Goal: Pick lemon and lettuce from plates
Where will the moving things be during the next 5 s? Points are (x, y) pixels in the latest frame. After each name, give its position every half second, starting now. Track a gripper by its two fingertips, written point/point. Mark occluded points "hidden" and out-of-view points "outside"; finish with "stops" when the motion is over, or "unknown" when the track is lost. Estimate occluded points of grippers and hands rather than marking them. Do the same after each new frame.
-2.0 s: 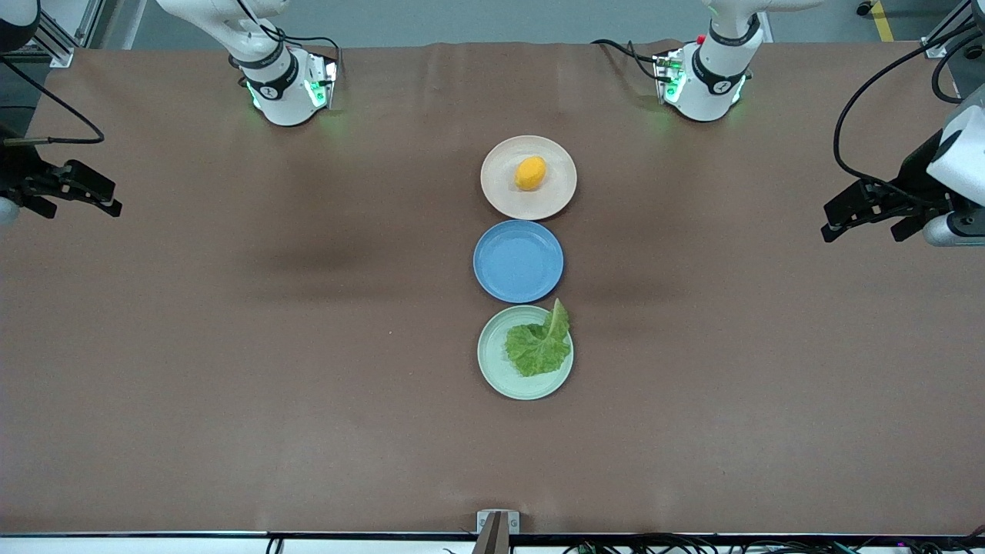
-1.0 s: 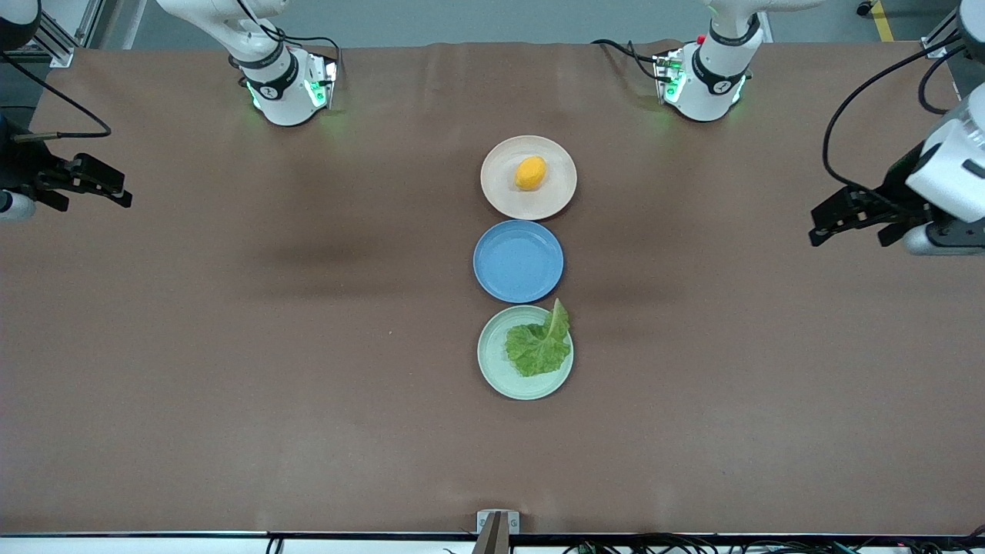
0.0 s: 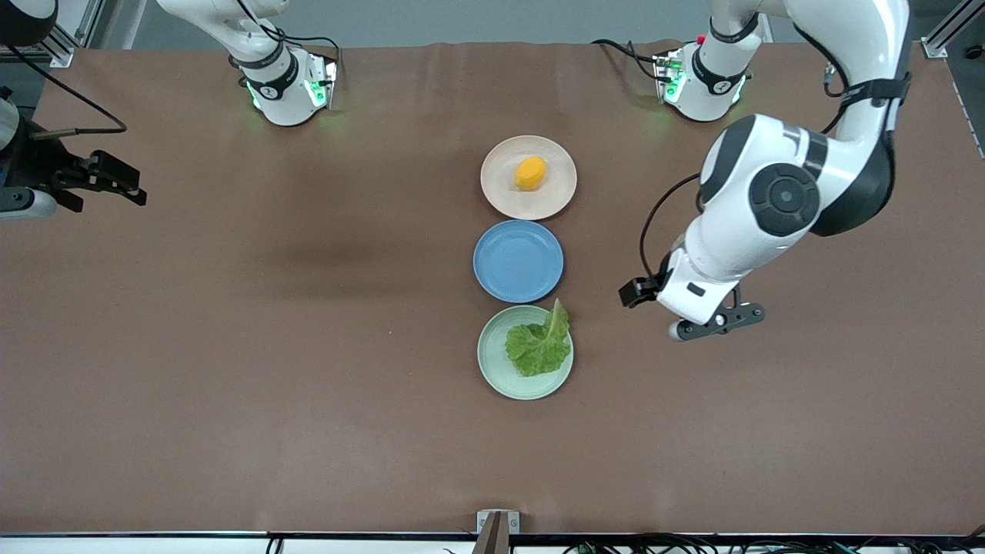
yellow lemon: (529, 172) (529, 172) (529, 172) (529, 172) (529, 172) (529, 172) (529, 172) (529, 172) (529, 172) (529, 174) (515, 188)
green lettuce leaf: (539, 343) (539, 343) (539, 343) (539, 343) (539, 343) (538, 344) (537, 346) (539, 346) (539, 346) (542, 338) (596, 322)
robot's left gripper: (631, 303)/(679, 291) (568, 334)/(607, 311) (535, 341)/(557, 306) (524, 357)/(537, 320) (525, 364)/(536, 328) (520, 361)/(530, 329) (519, 355)/(527, 333) (521, 352)/(528, 331) (523, 344)/(524, 340) (525, 335)/(526, 332) (547, 312)/(548, 309)
robot's right gripper: (83, 206)/(142, 200) (83, 206)/(142, 200) (74, 202)/(134, 196) (82, 227)/(140, 221) (169, 223)/(221, 227) (338, 156)/(386, 173) (444, 118)/(486, 137) (493, 139)/(527, 159) (513, 154)/(543, 173) (516, 165)/(546, 184) (516, 169)/(542, 186)

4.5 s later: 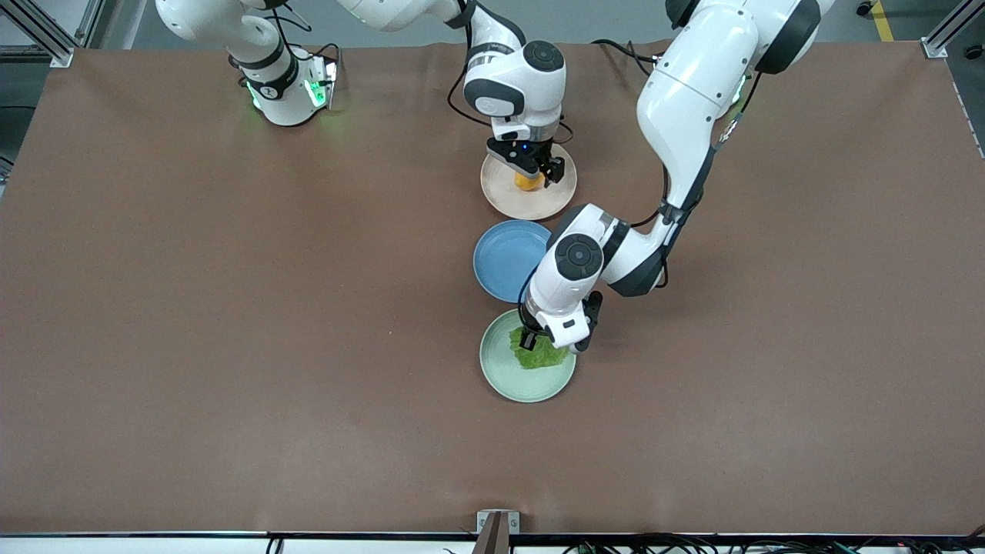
yellow lemon: (529, 174) (515, 187) (501, 201) (483, 216) (389, 250) (295, 283) (265, 292) (277, 291) stops
green lettuce leaf: (542, 339) (596, 322) (650, 306) (702, 291) (705, 295) stops
robot's left gripper: (525, 335)/(526, 332) (546, 312)/(548, 309) (649, 282)/(652, 279) (691, 273)/(694, 272) (713, 275)/(715, 274) (707, 284)/(710, 284) (699, 287)/(714, 285) (702, 285)/(742, 282) (743, 260)/(792, 260) (792, 220)/(850, 220) (830, 213)/(895, 214)
robot's right gripper: (516, 165)/(546, 184) (516, 169)/(542, 186) (513, 180)/(532, 194) (468, 215)/(494, 227) (336, 264)/(365, 271) (263, 295)/(291, 298) (253, 296)/(278, 296) (266, 296)/(290, 296) (262, 296)/(295, 295) (215, 299)/(258, 299) (144, 284)/(196, 282)

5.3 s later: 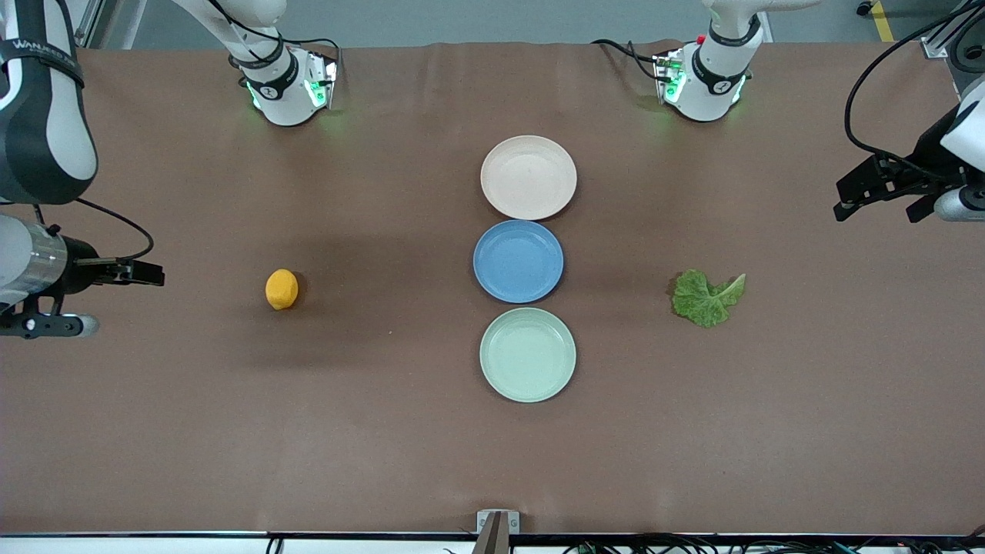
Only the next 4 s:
robot's right gripper: (105, 279)/(161, 280) (105, 276)/(160, 276) (98, 278)/(154, 274) (89, 265)/(146, 260) (78, 248)/(137, 242) (65, 224)/(126, 219) (62, 212)/(124, 206) (57, 208)/(120, 202) (58, 205)/(120, 198)

